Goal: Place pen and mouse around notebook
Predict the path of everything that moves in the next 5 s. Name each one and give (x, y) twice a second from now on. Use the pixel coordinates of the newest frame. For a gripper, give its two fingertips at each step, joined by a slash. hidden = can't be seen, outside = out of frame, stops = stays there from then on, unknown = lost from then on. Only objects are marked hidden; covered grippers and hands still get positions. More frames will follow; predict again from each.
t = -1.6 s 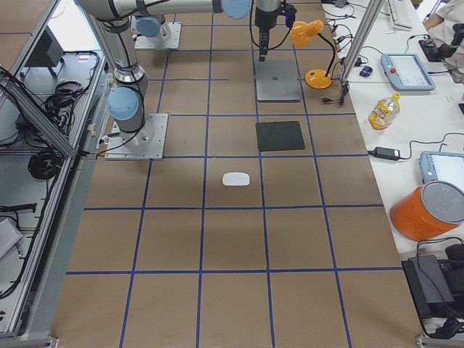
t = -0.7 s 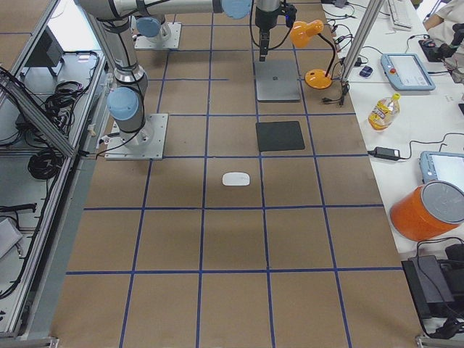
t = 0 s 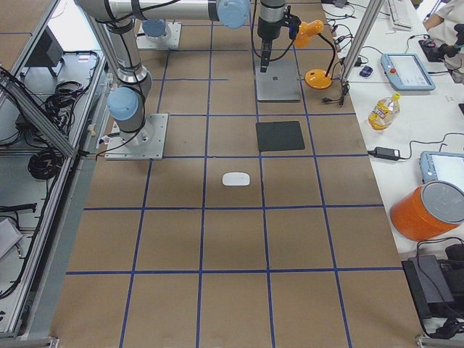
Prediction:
white computer mouse: (236, 179) (236, 179) (236, 179) (236, 179) (236, 179) (236, 179) (236, 179) (236, 179) (241, 173) (253, 158) (265, 142)
pink pen: hidden hidden (239, 13) (239, 13) (239, 13) (239, 13) (239, 12) (242, 7) (244, 7) (246, 13) (248, 19)
left gripper: outside outside outside outside (239, 8)/(239, 14) (239, 10)/(239, 15) (241, 10)/(241, 14) (242, 6)/(243, 9) (244, 6)/(246, 9) (246, 12)/(248, 15) (248, 19)/(251, 21)
right gripper: (263, 72)/(263, 66) (256, 107)/(257, 99) (250, 139)/(250, 131) (244, 162)/(245, 152) (240, 180)/(240, 170) (239, 186)/(239, 173) (238, 189)/(238, 175) (238, 188)/(238, 175) (243, 181)/(243, 169) (255, 165)/(255, 154) (267, 150)/(267, 139)

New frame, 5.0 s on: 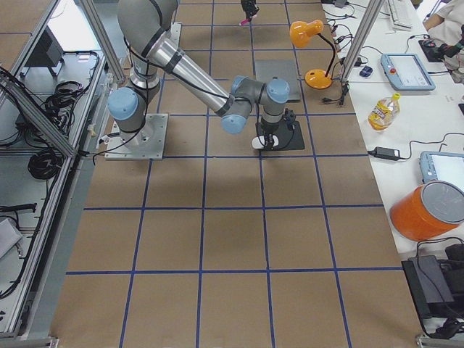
white computer mouse: (265, 142) (270, 139) (275, 136) (278, 133) stops
pink pen: (248, 20) (247, 32) (246, 45) (245, 56) (243, 63) (241, 71) (240, 75) stops
left gripper: (248, 19)/(251, 21) (247, 31)/(250, 33) (245, 43)/(249, 44) (244, 54)/(247, 54) (242, 61)/(246, 62) (239, 69)/(244, 69) (238, 70)/(245, 71) (236, 67)/(249, 69) (235, 65)/(253, 68) outside outside
right gripper: (268, 149)/(267, 138) (273, 146)/(272, 135) (278, 143)/(277, 132) (279, 135)/(279, 124) (272, 113)/(272, 104) (265, 92)/(265, 84) (261, 78)/(261, 72) (261, 70)/(261, 64) (260, 64)/(260, 58) stops

